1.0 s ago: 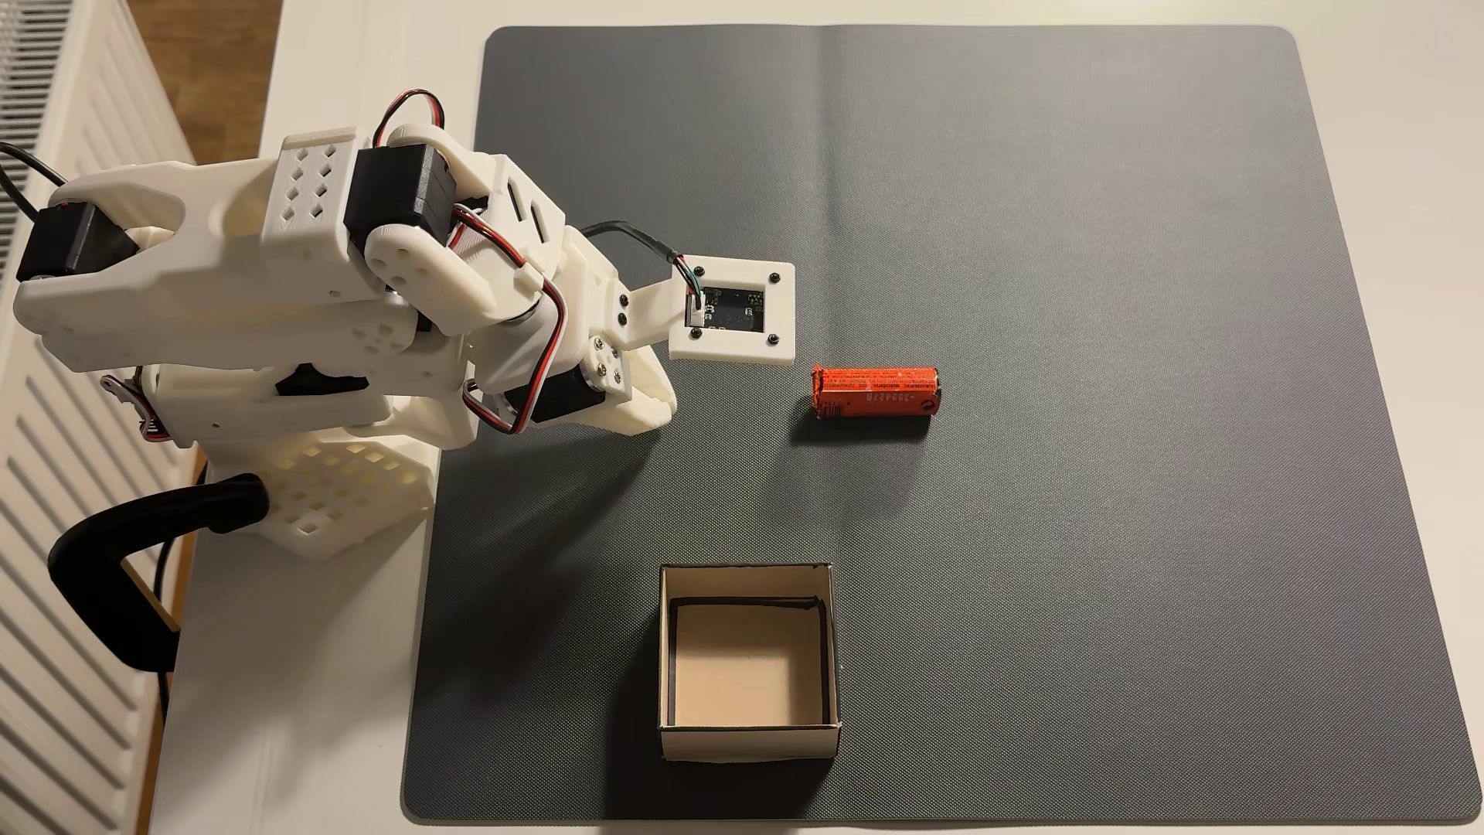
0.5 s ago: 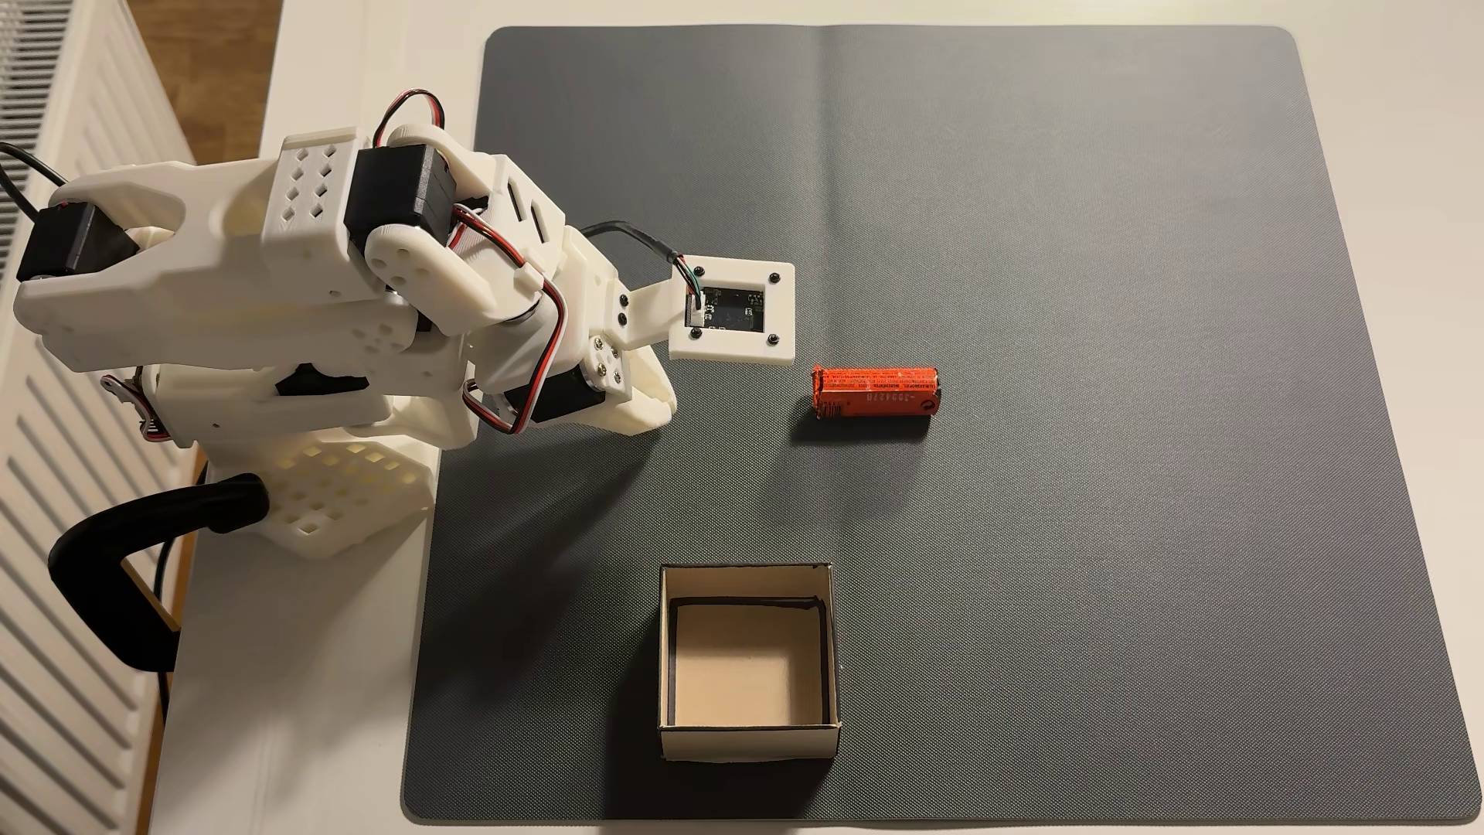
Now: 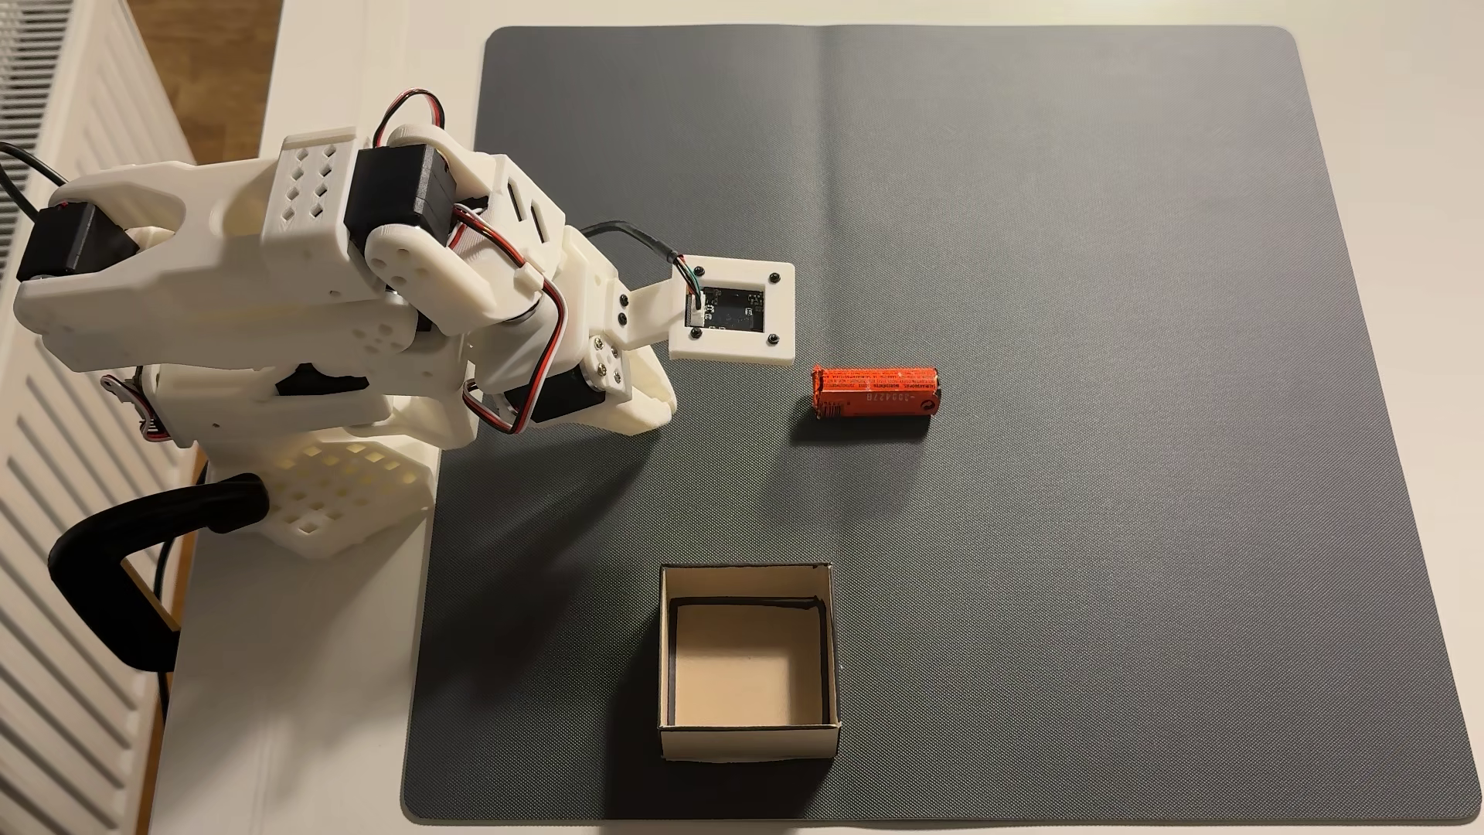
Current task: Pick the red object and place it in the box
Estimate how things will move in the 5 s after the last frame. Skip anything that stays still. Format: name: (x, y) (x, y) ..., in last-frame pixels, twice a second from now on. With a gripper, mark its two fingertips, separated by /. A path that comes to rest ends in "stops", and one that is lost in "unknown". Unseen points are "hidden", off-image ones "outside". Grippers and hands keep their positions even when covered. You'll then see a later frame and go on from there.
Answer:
red cylindrical battery: (876, 392) (876, 392) (876, 392) (876, 392) (876, 392) (876, 392) (876, 390) (874, 383) (880, 362) (850, 405) (785, 533)
gripper: (696, 435)/(696, 435) (721, 403)/(721, 403) (772, 352)/(772, 352) (854, 339)/(806, 358) (897, 343)/(834, 359) (928, 376)/(858, 385) (923, 389)/(879, 395) (921, 400)/(896, 402) (945, 379)/(922, 385) (915, 415)/(892, 425) (795, 585)/(775, 587)

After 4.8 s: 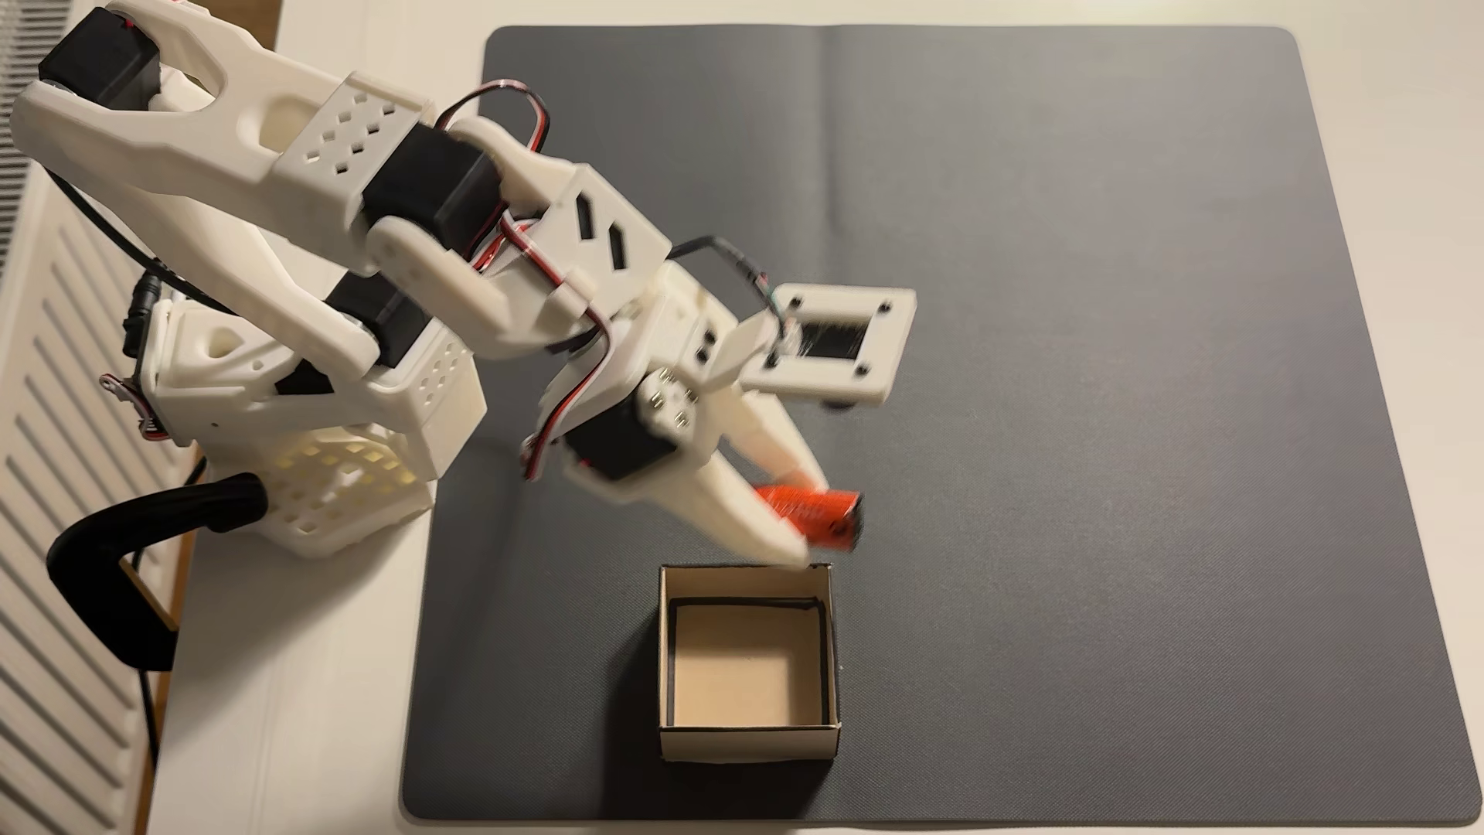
red cylindrical battery: (793, 513) (774, 564) (754, 615) (747, 636) stops
gripper: (843, 532)/(821, 538) (774, 597)/(754, 599) (774, 595)/(737, 601) (843, 473)/(810, 479) (821, 404)/(821, 404) (800, 376)/(800, 376) (784, 411)/(784, 412) (747, 426)/(747, 426) (697, 428)/(697, 428) stops

